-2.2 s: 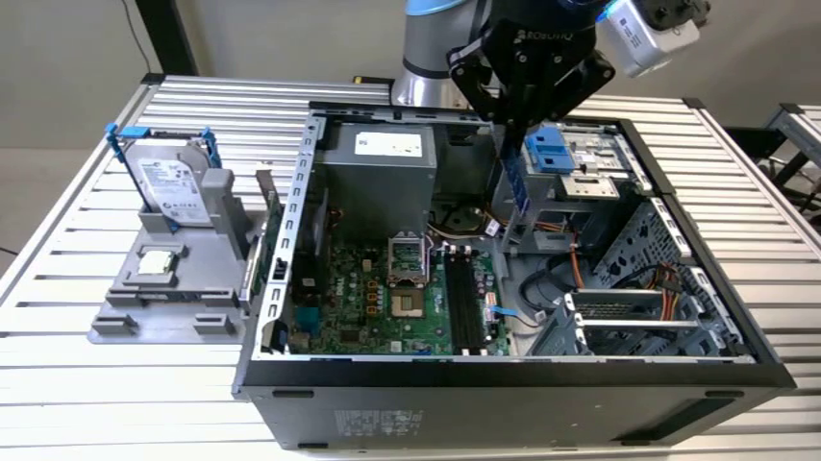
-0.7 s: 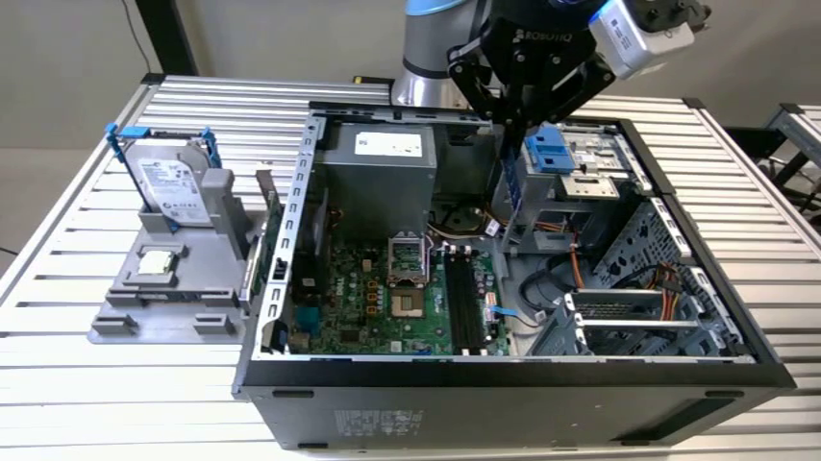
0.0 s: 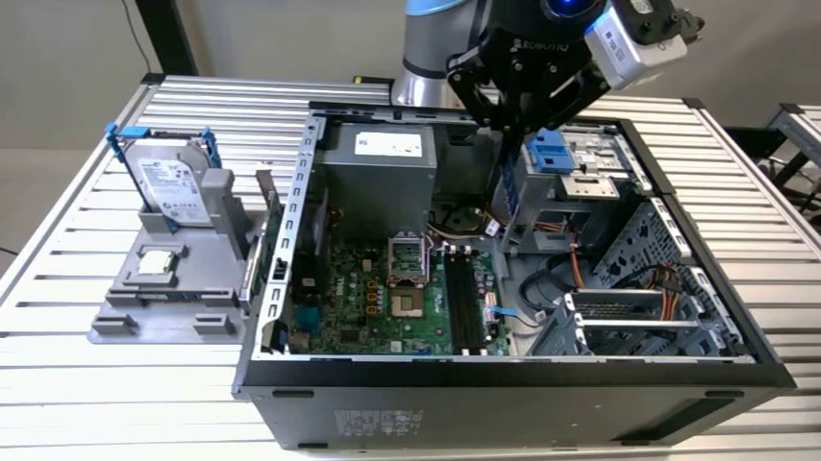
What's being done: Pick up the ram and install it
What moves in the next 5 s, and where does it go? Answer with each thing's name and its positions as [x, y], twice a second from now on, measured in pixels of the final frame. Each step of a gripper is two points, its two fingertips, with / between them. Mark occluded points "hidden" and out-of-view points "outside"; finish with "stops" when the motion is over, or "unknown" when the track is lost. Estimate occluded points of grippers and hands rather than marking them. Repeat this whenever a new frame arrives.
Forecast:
RAM stick: [508, 173] [508, 176] [508, 179] [507, 181] [507, 184] [506, 188] [505, 192] [504, 195] [503, 199] [502, 204] [501, 209]
gripper: [505, 160]/[505, 160] [505, 164]/[505, 164] [506, 167]/[506, 167] [506, 167]/[506, 167] [505, 170]/[505, 170] [504, 175]/[504, 175] [503, 179]/[503, 179] [502, 182]/[502, 182] [501, 185]/[501, 185] [500, 189]/[500, 189] [499, 192]/[499, 192]

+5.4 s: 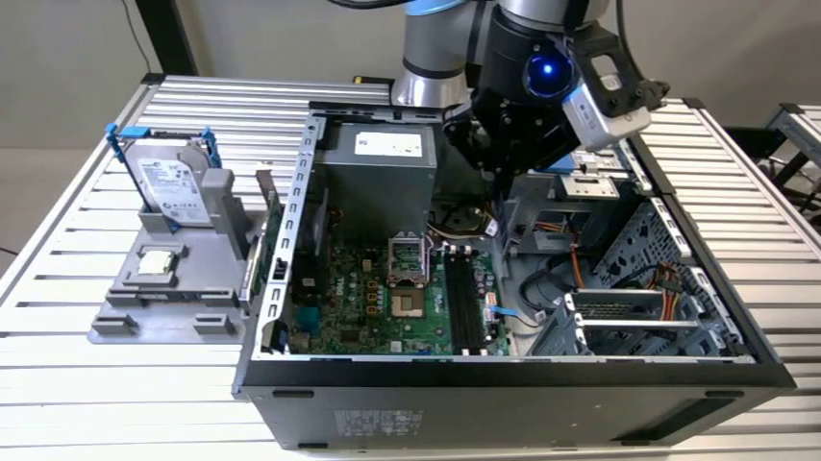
RAM stick: [500, 213] [499, 217] [499, 221] [498, 224] [498, 228] [497, 232] [496, 236] [497, 241] [497, 244] [496, 246] [495, 252]
gripper: [498, 195]/[498, 195] [497, 198]/[497, 198] [496, 200]/[496, 200] [495, 203]/[495, 203] [495, 206]/[495, 206] [494, 210]/[494, 210] [495, 213]/[495, 213] [495, 217]/[495, 217] [495, 221]/[495, 221] stops

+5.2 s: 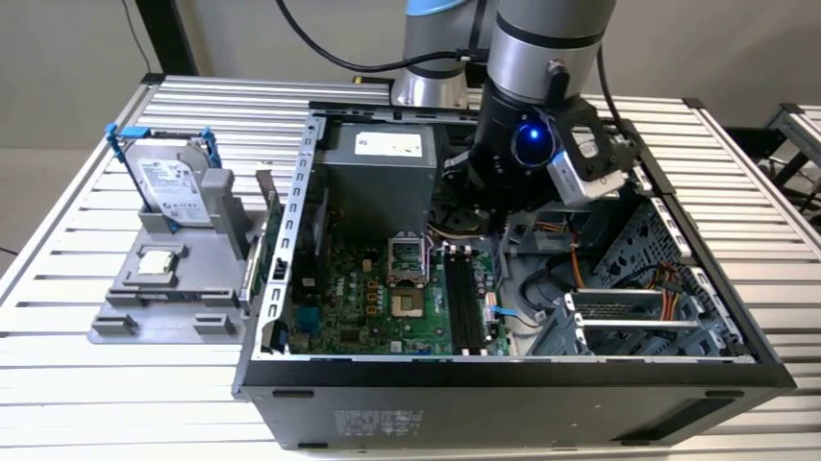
RAM stick: [494, 255] [493, 261] [492, 267] [490, 272] [488, 277] [487, 282] [485, 286] [483, 290] [482, 293] stops
gripper: [493, 229]/[493, 229] [492, 236]/[492, 236] [491, 243]/[491, 243] [490, 247]/[490, 247] [489, 249]/[489, 249] [488, 254]/[488, 254] [486, 259]/[486, 259] [484, 263]/[484, 263] [483, 268]/[483, 268] [483, 271]/[483, 271] [483, 274]/[483, 274]

